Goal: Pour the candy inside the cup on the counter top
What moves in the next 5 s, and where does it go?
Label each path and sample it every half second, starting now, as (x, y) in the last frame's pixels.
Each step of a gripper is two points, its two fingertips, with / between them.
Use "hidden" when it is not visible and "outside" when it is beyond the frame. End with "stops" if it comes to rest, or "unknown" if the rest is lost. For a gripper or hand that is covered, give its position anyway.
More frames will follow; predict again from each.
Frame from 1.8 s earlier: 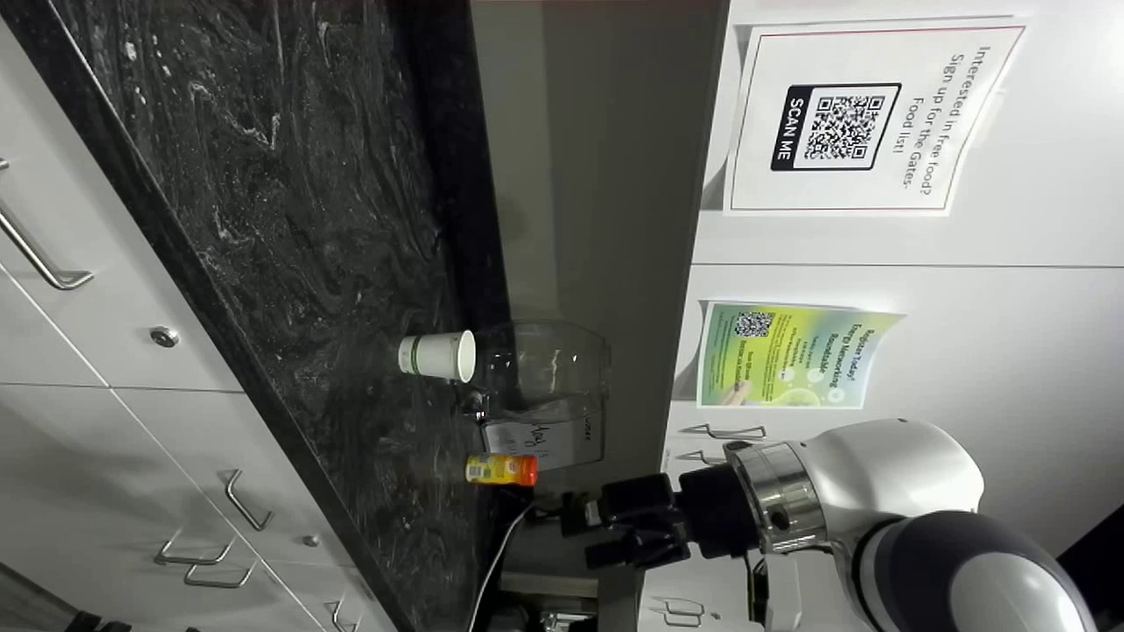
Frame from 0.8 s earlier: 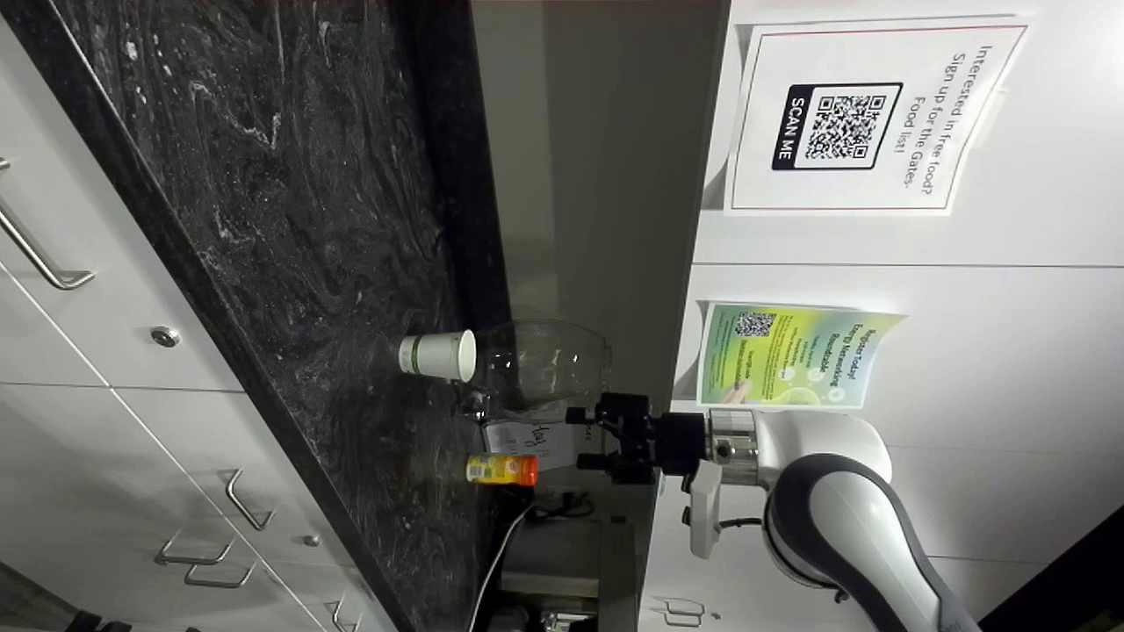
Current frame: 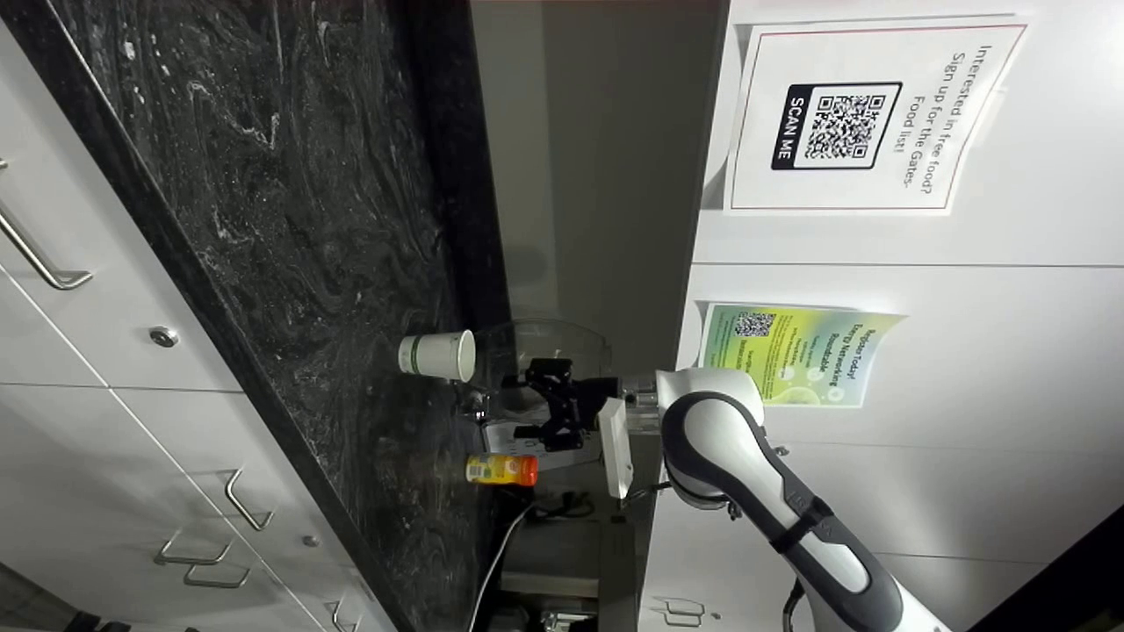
white paper cup: (437, 355) (437, 355) (437, 355) (437, 355) (437, 355) (437, 355) (440, 356) (442, 355) (447, 354) (464, 362) (475, 387)
gripper: (517, 429)/(505, 384) (518, 427)/(507, 381) (512, 416)/(504, 371) (500, 410)/(494, 366) (488, 410)/(482, 366) (480, 406)/(474, 363) (472, 401)/(466, 364) (461, 387)/(459, 375) (468, 373)/(467, 370) (491, 378)/(490, 376) (504, 398)/(502, 396)

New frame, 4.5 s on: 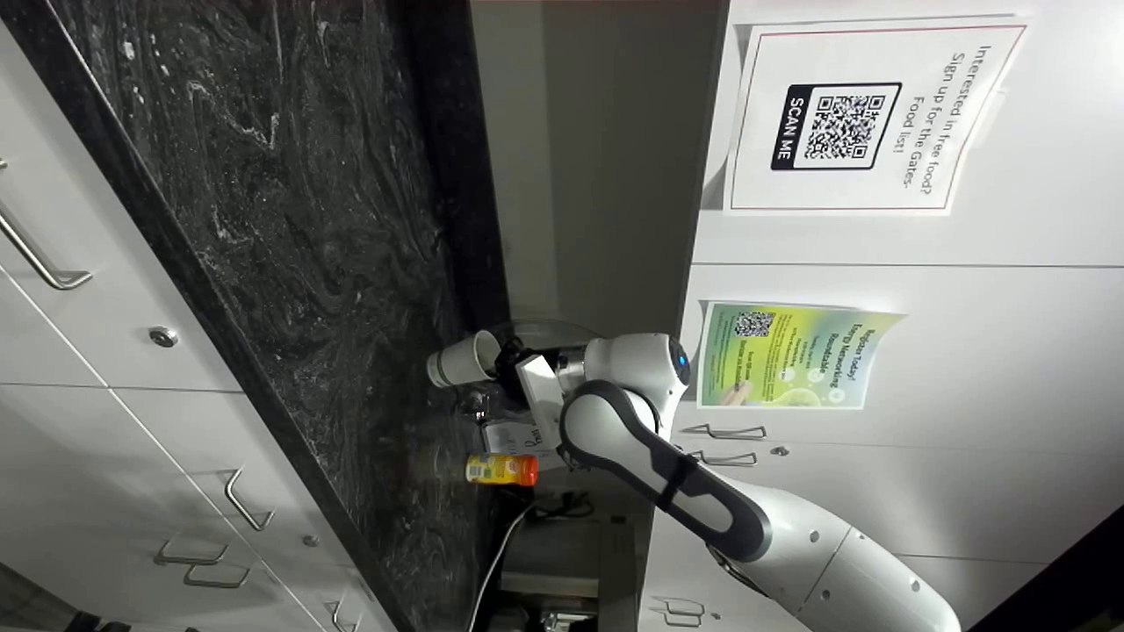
white paper cup: (464, 360) (474, 385) (485, 411) (509, 444) (524, 455) (539, 465) (556, 475) (571, 479) (561, 472) (519, 453) (486, 424)
dark candy with white label: hidden hidden hidden hidden hidden hidden hidden hidden (390, 282) (390, 223) (390, 223)
dark candy with white label: hidden hidden hidden hidden hidden hidden hidden hidden (389, 339) (344, 320) (344, 320)
dark candy with white label: hidden hidden hidden hidden hidden hidden hidden hidden (388, 367) (362, 367) (362, 367)
green candy with white label: hidden hidden hidden hidden hidden hidden hidden (486, 426) (378, 402) (346, 409) (348, 409)
green candy with white label: hidden hidden hidden (501, 420) (509, 426) (479, 417) (387, 392) (386, 427) stops
shiny foil-wrapped candy: hidden hidden hidden hidden hidden (485, 414) (402, 362) (411, 335) stops
gripper: (489, 377)/(488, 375) (504, 397)/(502, 395) (512, 417)/(510, 415) (536, 442)/(534, 441) (550, 448)/(548, 447) (563, 450)/(560, 450) (577, 452)/(574, 452) (593, 453)/(590, 454) (594, 449)/(591, 450) (540, 435)/(538, 435) (508, 419)/(506, 418)

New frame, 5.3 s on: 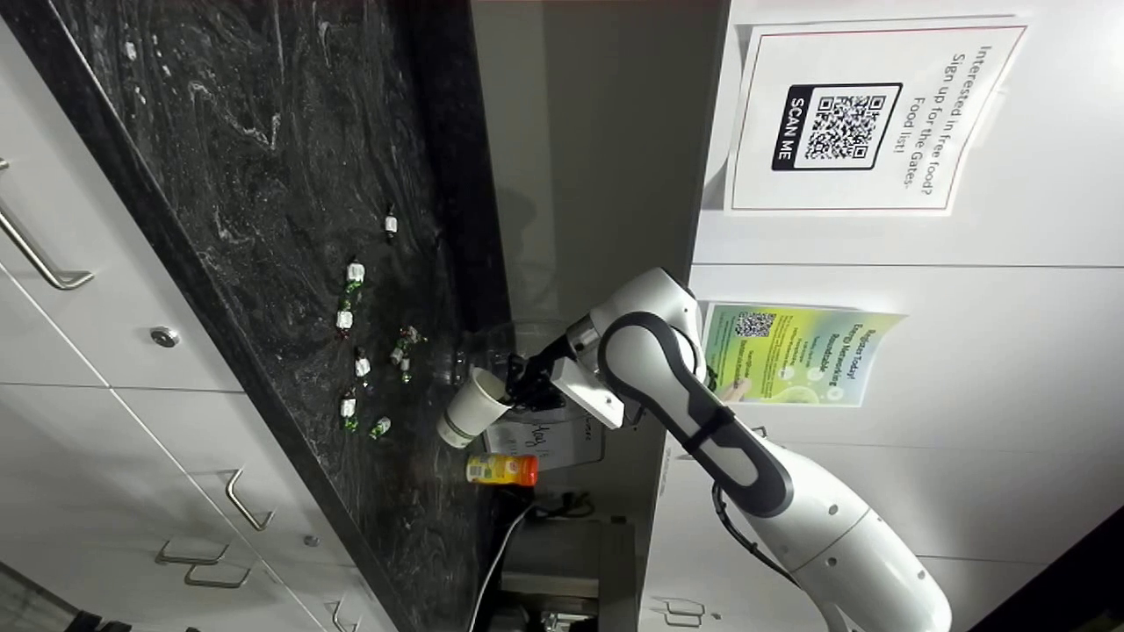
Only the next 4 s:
white paper cup: (476, 407) (469, 370) (468, 357) (469, 361) (472, 369) (471, 378) (458, 375) stops
gripper: (502, 408)/(500, 407) (495, 381)/(494, 379) (491, 369)/(491, 367) (487, 371)/(487, 369) (490, 379)/(490, 377) (489, 399)/(489, 397) (474, 396)/(474, 394) (473, 405)/(473, 389) (492, 421)/(492, 384)

